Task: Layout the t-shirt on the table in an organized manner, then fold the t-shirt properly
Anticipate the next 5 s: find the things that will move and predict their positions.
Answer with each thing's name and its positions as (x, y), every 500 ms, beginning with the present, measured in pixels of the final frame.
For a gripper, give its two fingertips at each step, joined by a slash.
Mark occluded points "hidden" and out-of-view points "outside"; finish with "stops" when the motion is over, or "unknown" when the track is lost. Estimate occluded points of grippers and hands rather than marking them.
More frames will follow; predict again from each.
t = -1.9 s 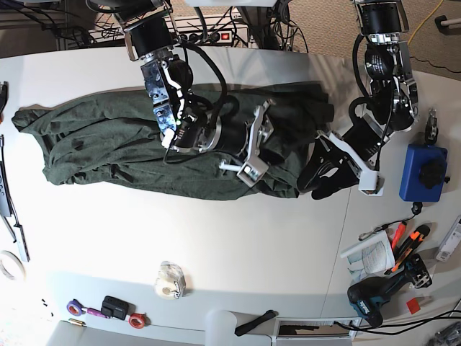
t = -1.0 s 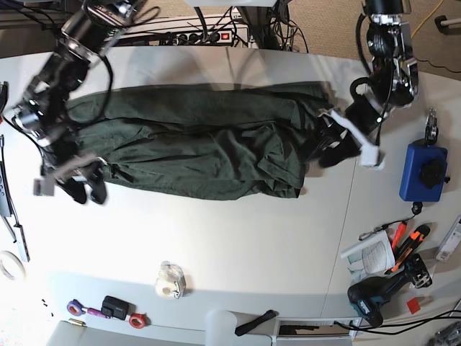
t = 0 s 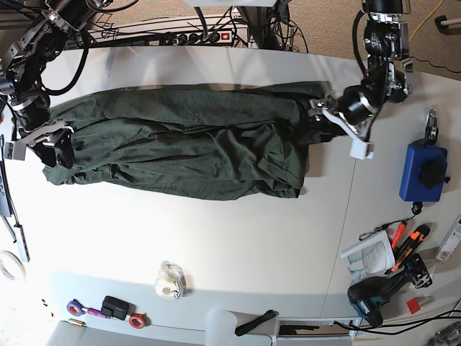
dark green t-shirt: (181, 140) (181, 140) (180, 141) (174, 139) (150, 138) (130, 139) stops
robot's left gripper: (319, 142)/(299, 142) (304, 151)/(285, 153) (295, 152)/(281, 154) (277, 146)/(275, 146) (222, 146)/(220, 144) (162, 153)/(159, 151) (144, 157)/(142, 155) (150, 169)/(133, 151) (183, 164)/(167, 143) (209, 150)/(209, 149) (210, 157)/(193, 140)
robot's right gripper: (75, 162)/(60, 161) (77, 157)/(62, 156) (77, 157)/(62, 156) (76, 159)/(61, 158) (71, 157)/(55, 155) stops

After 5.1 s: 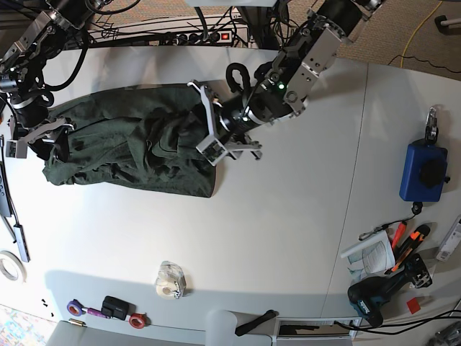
robot's left gripper: (202, 154)/(185, 137) (195, 150)/(184, 139) (148, 127)/(147, 127) (127, 114)/(119, 98) (166, 166)/(152, 150) (225, 178)/(209, 165) (234, 173)/(219, 161) (234, 170)/(219, 157) stops
robot's right gripper: (69, 155)/(53, 154) (69, 155)/(53, 154) (69, 156)/(53, 154) (69, 156)/(53, 154) (75, 164)/(59, 163) (168, 160)/(151, 169) (178, 151)/(172, 156) (160, 192)/(156, 195) (168, 182)/(151, 193) (171, 149)/(155, 160) (149, 169)/(148, 169)

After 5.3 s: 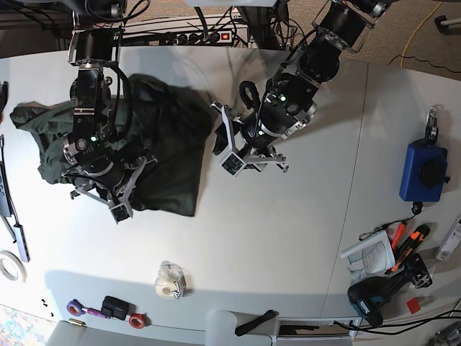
robot's right gripper: (130, 191)/(129, 192) (126, 194)/(112, 199) (136, 189)/(122, 193) (145, 158)/(130, 165) (155, 102)/(135, 113) (150, 110)/(127, 119) (137, 100)/(115, 106) (146, 102)/(137, 105) (136, 132)/(134, 133) (127, 154)/(126, 155) (117, 141)/(116, 142)

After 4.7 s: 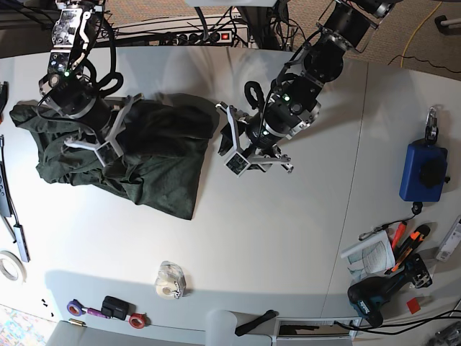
robot's right gripper: (128, 145)/(127, 146) (108, 148)/(107, 149) (120, 127)/(102, 136) (121, 160)/(114, 161) (136, 139)/(136, 139) (138, 143)/(128, 143) (53, 152)/(37, 148) (19, 146)/(6, 138) (32, 155)/(24, 145) (45, 154)/(35, 145) (51, 152)/(42, 144)

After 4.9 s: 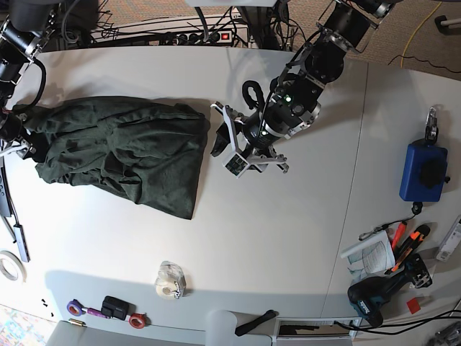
dark green t-shirt: (122, 149) (123, 149) (124, 148) (132, 149) (142, 152) (150, 155) (158, 158) stops
robot's left gripper: (232, 171)/(217, 158) (232, 171)/(217, 158) (232, 171)/(217, 158) (232, 171)/(217, 158) (232, 170)/(217, 157) (233, 162)/(218, 150) stops
robot's right gripper: (50, 154)/(41, 145) (59, 154)/(51, 145) (70, 152)/(69, 151) (77, 162)/(76, 162) (112, 172)/(110, 172) (147, 187)/(145, 187) (180, 183)/(178, 184) (172, 200)/(154, 204) (99, 191)/(83, 187) (125, 181)/(116, 178) (116, 183)/(114, 183)

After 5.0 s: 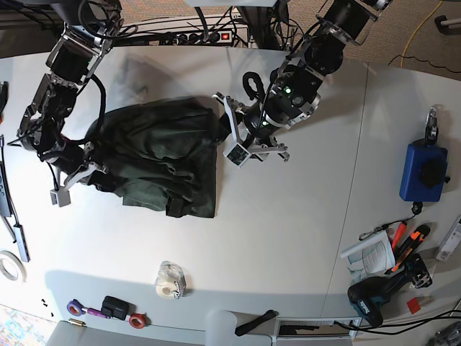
dark green t-shirt: (158, 155) (168, 154) (171, 155) (175, 157) (179, 158) (181, 157) (180, 157) (179, 157) (179, 157) (182, 154) (184, 151)
robot's left gripper: (233, 159)/(218, 146) (233, 159)/(218, 146) (233, 159)/(218, 147) (237, 161)/(221, 149) (264, 185)/(247, 175) (285, 199)/(267, 191) (239, 185)/(235, 180) (185, 161)/(184, 161) (196, 157)/(196, 156) (206, 137)/(205, 136) (192, 119)/(192, 118)
robot's right gripper: (116, 183)/(114, 183) (156, 181)/(155, 181) (211, 163)/(210, 164) (218, 150)/(217, 151) (221, 138)/(216, 143) (224, 151)/(220, 155) (161, 211)/(155, 213) (149, 201)/(149, 201) (197, 186)/(197, 187) (202, 174)/(202, 174) (202, 176)/(202, 176)

